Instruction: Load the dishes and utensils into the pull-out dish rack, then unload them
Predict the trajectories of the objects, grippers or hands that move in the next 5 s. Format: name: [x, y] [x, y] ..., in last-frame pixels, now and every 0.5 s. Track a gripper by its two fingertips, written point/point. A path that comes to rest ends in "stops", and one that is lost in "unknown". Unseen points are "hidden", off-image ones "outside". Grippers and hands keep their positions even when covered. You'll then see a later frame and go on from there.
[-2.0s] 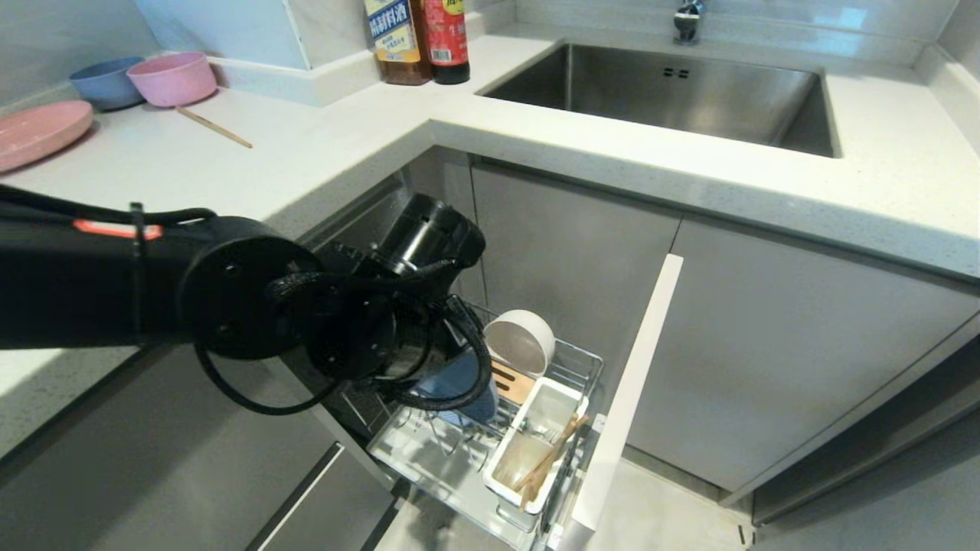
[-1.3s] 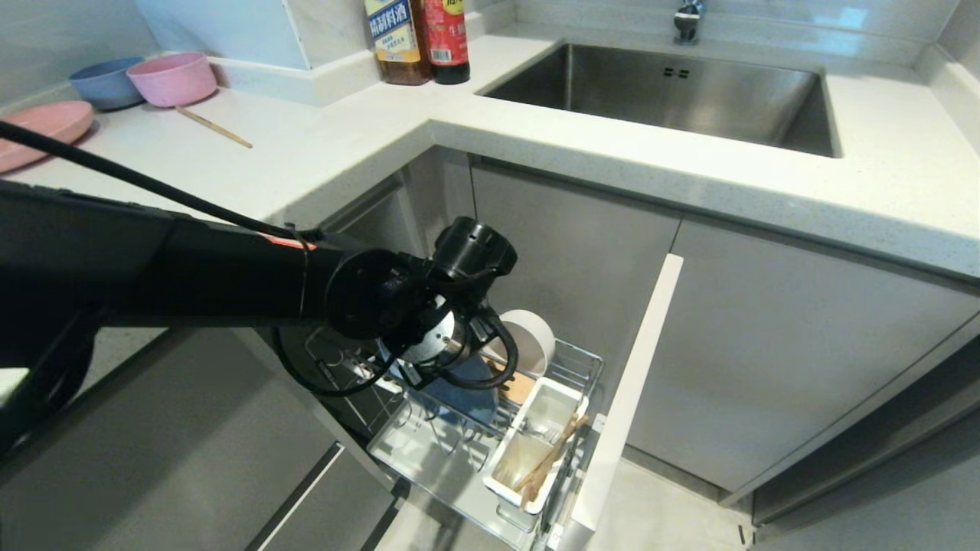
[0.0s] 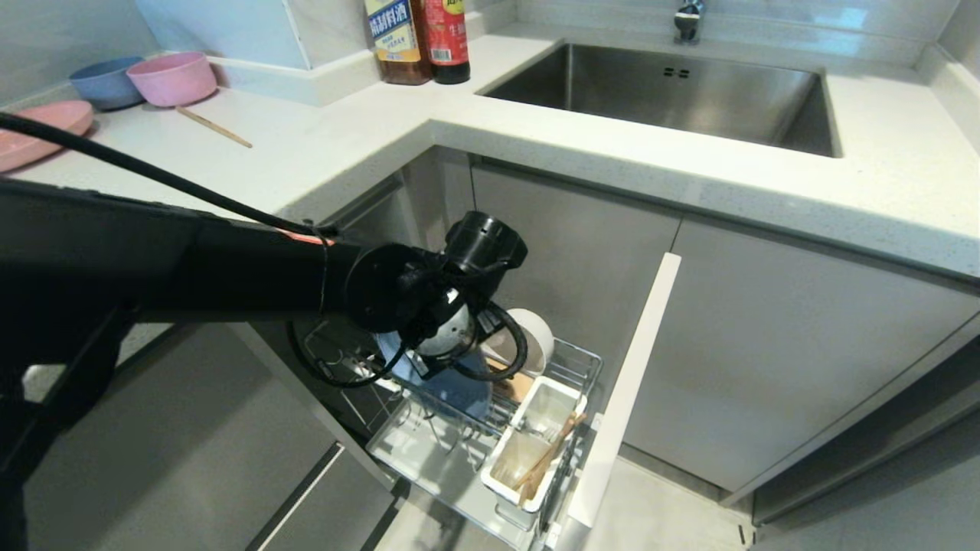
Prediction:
blue plate: [436, 375] [454, 321] [466, 236] [383, 110] [211, 77] hidden hidden hidden [24, 231] [47, 227] [65, 220]
robot's left gripper: [456, 350]/[476, 338] [475, 295]/[485, 289] [490, 208]/[505, 200] [416, 49]/[436, 41] outside [54, 104]/[80, 110] outside [47, 181]/[71, 191] [100, 206]/[121, 216] [110, 210]/[130, 221] [90, 199]/[142, 227]

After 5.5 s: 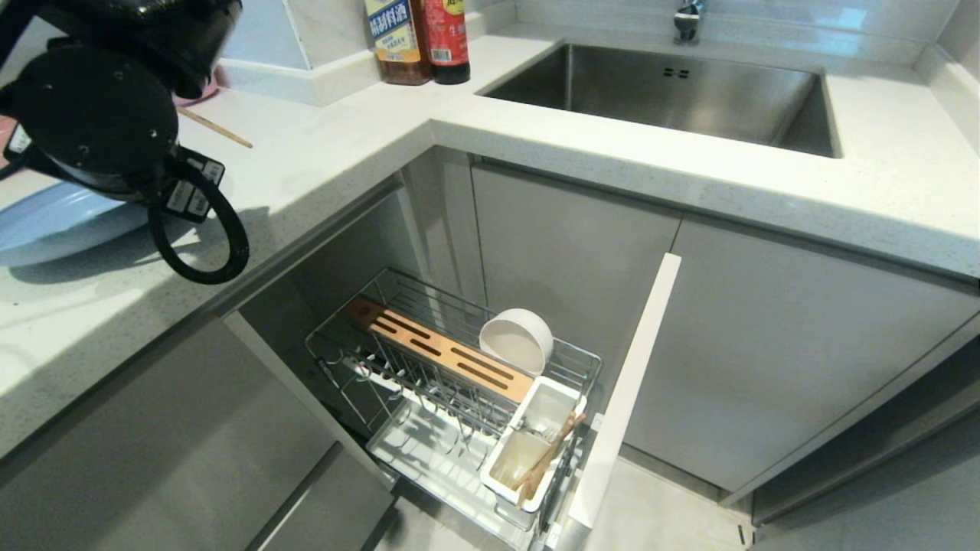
robot's left gripper: [76, 155]/[191, 202] [73, 90]/[219, 114] outside [290, 20]/[291, 17] [435, 167]/[436, 166] [488, 241]/[489, 240] [494, 298]/[498, 295] [494, 338]/[533, 309] [503, 360]/[552, 325] [506, 339]/[558, 305] [511, 344]/[564, 309]

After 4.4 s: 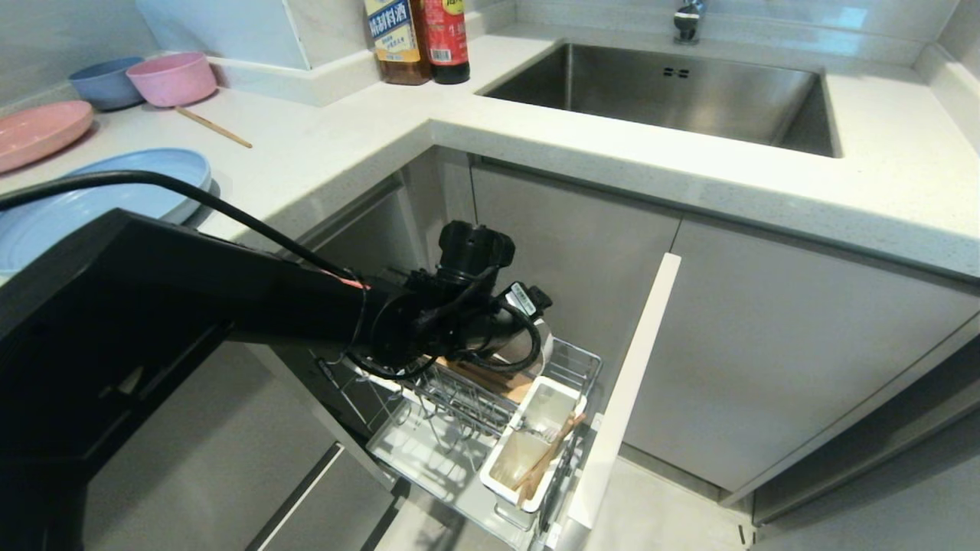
white bowl: [518, 343] [518, 343] [518, 343] [516, 341] [509, 331] [456, 264] [386, 177] [316, 89] [125, 91] [13, 158] [5, 201]
robot's left gripper: [503, 346]/[554, 311] [510, 343]/[562, 309] [514, 343]/[566, 307] [523, 336]/[552, 317] [539, 327]/[540, 326] [540, 302]/[541, 302] [530, 245]/[531, 244] [426, 63]/[428, 61] [183, 58]/[185, 57] [46, 131]/[48, 131] [38, 197]/[40, 197]

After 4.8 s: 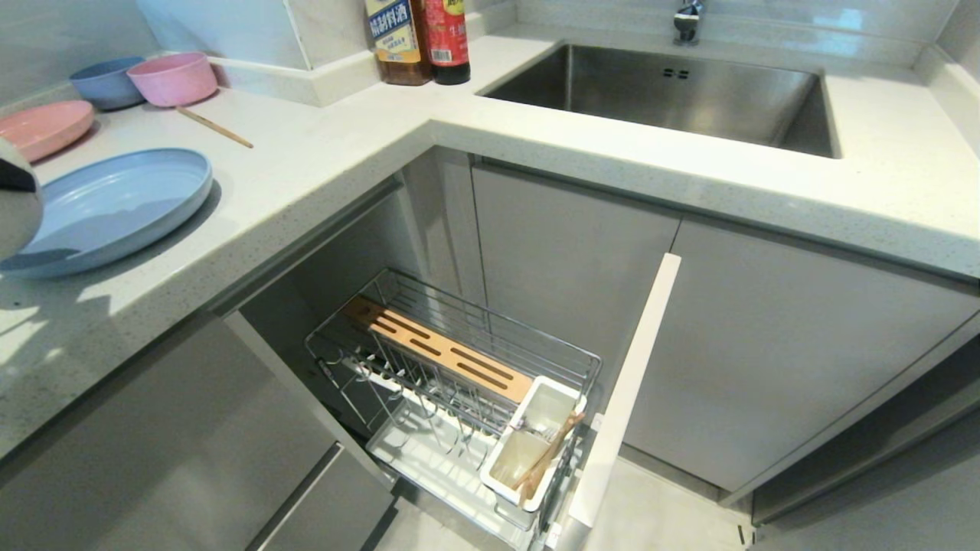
white bowl: [3, 199] [9, 203] [35, 202] [63, 201] [69, 201] [69, 201] [69, 201] hidden hidden [69, 201] [69, 201]
robot's left gripper: [31, 190]/[34, 190] [51, 199]/[54, 199] [66, 206]/[69, 205] [31, 214]/[108, 198] outside/[90, 95] outside outside [337, 169]/[339, 168] [487, 301]/[488, 300] [484, 411]/[485, 410] [466, 437]/[503, 414]

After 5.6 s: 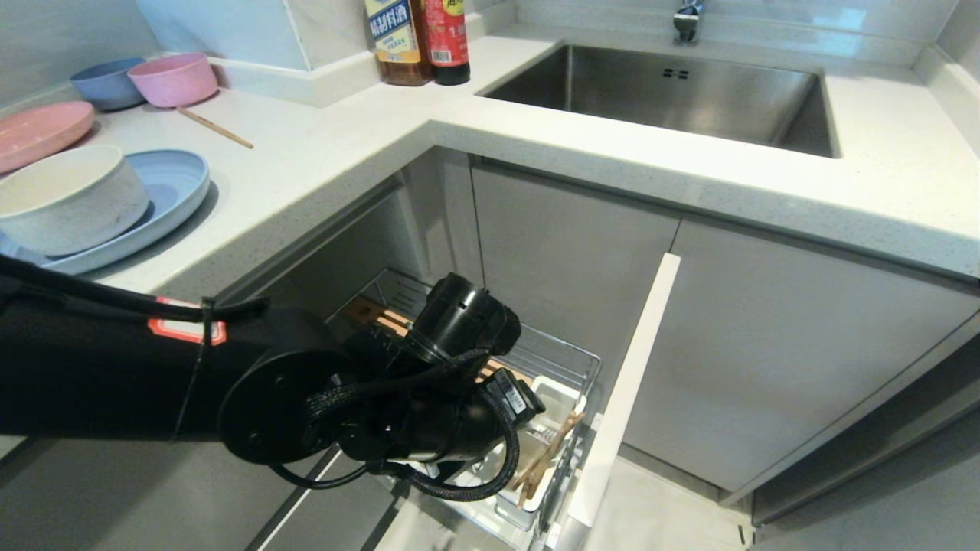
metal fork: [516, 424] [516, 424] [516, 424] [516, 424] [516, 424] [519, 423] [522, 413] [522, 401] [511, 383] [469, 331] [343, 160]
robot's left gripper: [480, 458]/[541, 415] [486, 450]/[546, 399] [496, 450]/[557, 397] [500, 452]/[561, 399] [514, 442]/[547, 413] [530, 430]/[533, 428] [530, 412]/[533, 410] [519, 395]/[522, 392] [493, 385]/[495, 383] [447, 347]/[449, 345] [276, 187]/[278, 184]

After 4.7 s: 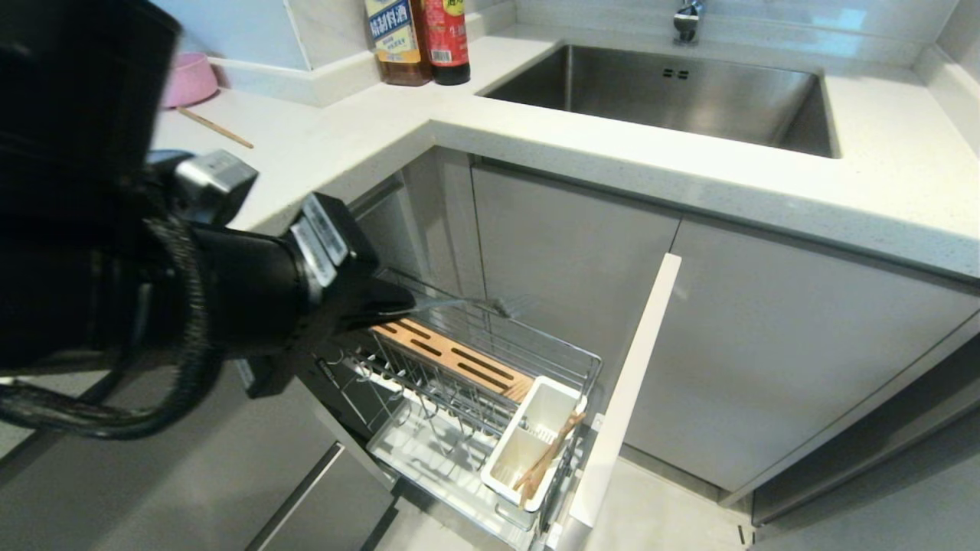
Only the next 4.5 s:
metal fork: [450, 306] [300, 101] hidden hidden hidden hidden hidden hidden hidden [6, 165]
robot's left gripper: [409, 312]/[411, 309] [188, 87]/[190, 83] outside outside outside outside outside outside outside outside

